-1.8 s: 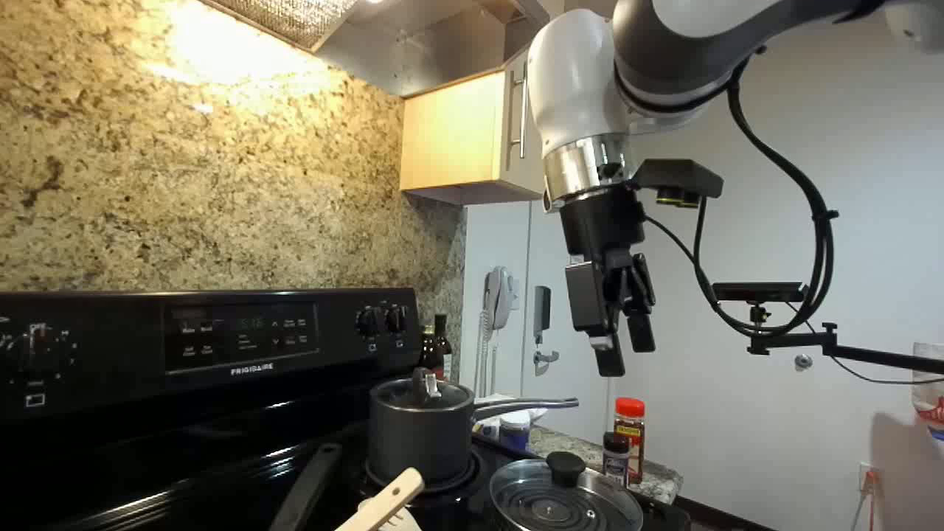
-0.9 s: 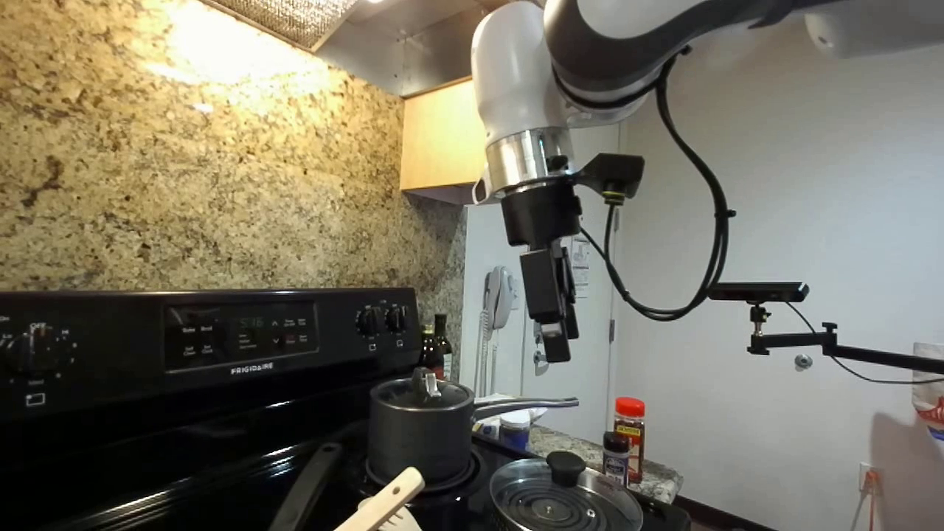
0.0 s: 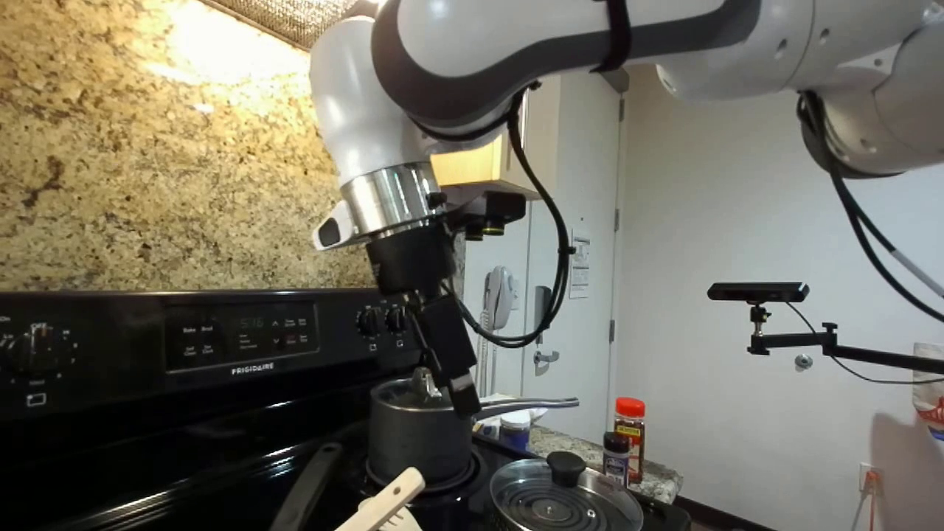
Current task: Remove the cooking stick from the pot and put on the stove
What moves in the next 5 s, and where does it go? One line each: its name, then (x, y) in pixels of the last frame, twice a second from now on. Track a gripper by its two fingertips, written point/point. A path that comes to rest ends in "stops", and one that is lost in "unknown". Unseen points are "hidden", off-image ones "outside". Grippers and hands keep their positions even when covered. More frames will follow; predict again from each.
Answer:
plain wooden spoon: (382, 503) (382, 503) (382, 503) (382, 503) (382, 503) (367, 503) (341, 504) (319, 501) (300, 496) (293, 492) (296, 489)
gripper: (448, 385)/(468, 413) (444, 389)/(465, 418) (402, 404)/(424, 435) (374, 467)/(414, 496) (359, 514)/outside outside outside outside (350, 526)/(353, 528) (336, 472)/(339, 474) (344, 473)/(346, 475)

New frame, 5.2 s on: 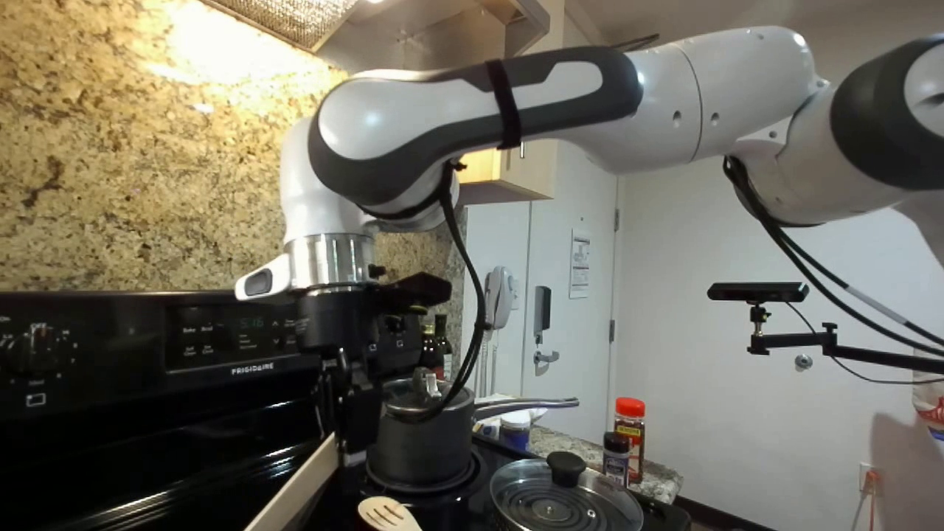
plain wooden spoon: (297, 488) (322, 503) (340, 507) (350, 507) (350, 507) (347, 508) (334, 510) (312, 510) (309, 511) (321, 514) (327, 515)
black pan with black handle: (305, 490) (305, 490) (305, 490) (305, 490) (305, 490) (305, 490) (307, 490) (316, 493) (327, 497) (320, 498) (319, 499)
gripper: (353, 490)/(355, 491) (367, 525)/(370, 527) outside (347, 519)/outside (340, 495)/(376, 527) (336, 491)/(377, 528) (337, 503)/(365, 530) (347, 521)/(353, 527) (348, 521)/(354, 527) (330, 498)/(357, 527) (328, 483)/(372, 529)

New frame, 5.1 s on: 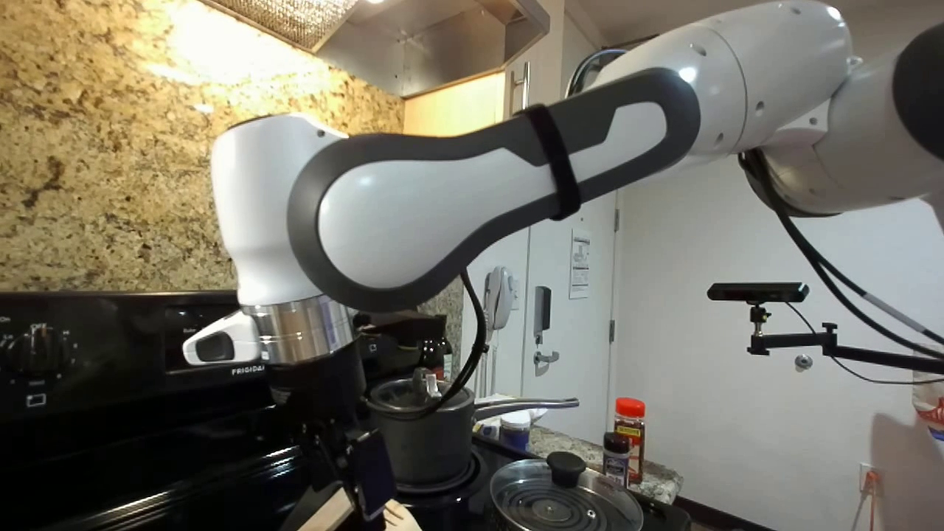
plain wooden spoon: (327, 515) (325, 516) (312, 512) (299, 508) (291, 504) (268, 498) (185, 479) (187, 411) (247, 392) (313, 402) (357, 405)
black pan with black handle: (319, 499) (319, 499) (332, 498) (347, 497) (364, 501) (379, 504) stops
gripper: (328, 484)/(373, 530) (317, 486)/outside (318, 490)/(353, 530) (327, 490)/(340, 507) (328, 485)/(340, 499) (326, 475)/(337, 488) (325, 429)/(336, 441) (342, 391)/(346, 401) (380, 424)/(379, 433) (422, 456)/(419, 465) (450, 446)/(446, 454)

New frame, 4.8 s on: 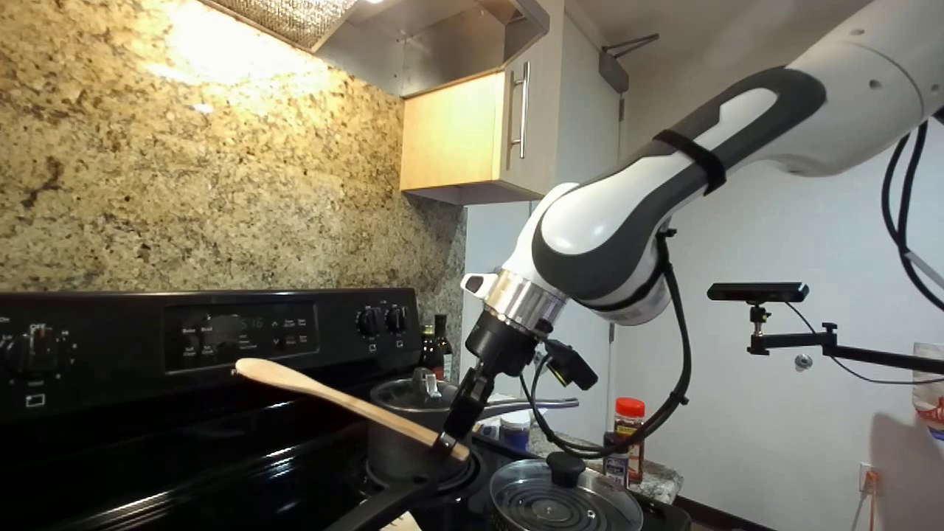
plain wooden spoon: (344, 401) (377, 411) (389, 436) (392, 466) (372, 496) (319, 519) hidden hidden hidden hidden hidden
gripper: (440, 452)/(436, 461) (465, 458)/(461, 466) (480, 486)/(476, 494) (478, 524)/outside outside outside outside outside (483, 515)/outside (442, 455)/(445, 487) (454, 437)/(445, 471)

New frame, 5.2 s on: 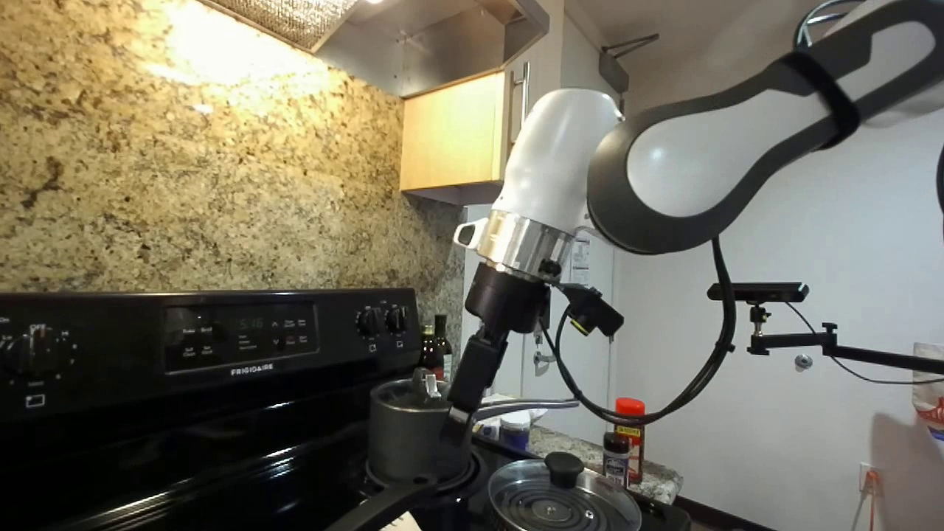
gripper: (469, 408)/(451, 441) (534, 386)/(507, 425) (603, 412)/(578, 469) (603, 419)/(578, 479) (594, 427)/(574, 485) (558, 416)/(551, 469) (551, 413)/(544, 465) (495, 411)/(506, 459) (423, 452)/(452, 499) (393, 470)/(432, 513) (393, 473)/(432, 516)

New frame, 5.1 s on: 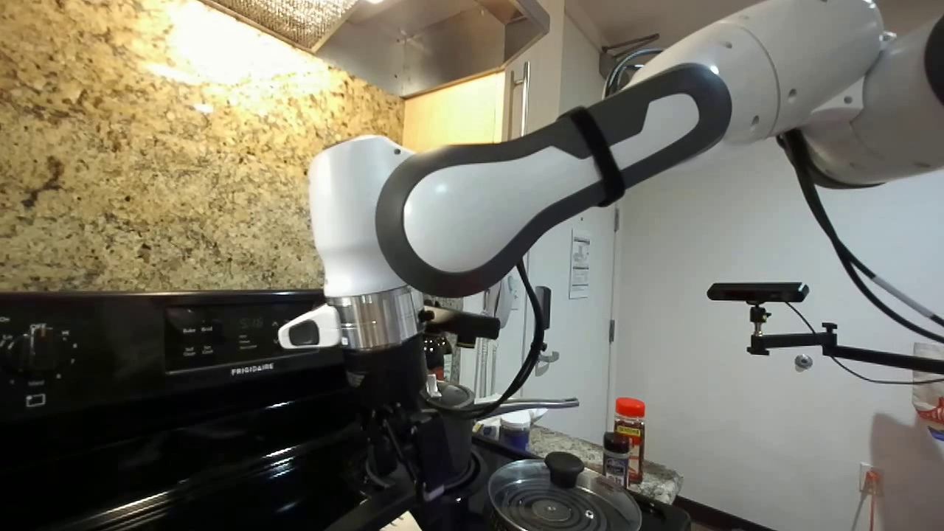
black pan with black handle: (379, 504) (379, 504) (374, 506) (359, 509) (329, 516) (277, 522) (230, 523) (207, 521) stops
gripper: (391, 472)/(431, 514) (383, 471)/(427, 507) (376, 478)/(413, 509) (385, 496)/(402, 510) (390, 494)/(405, 507) (413, 484)/(430, 497) (442, 511)/(462, 525) (421, 513)/outside (385, 522)/outside outside outside

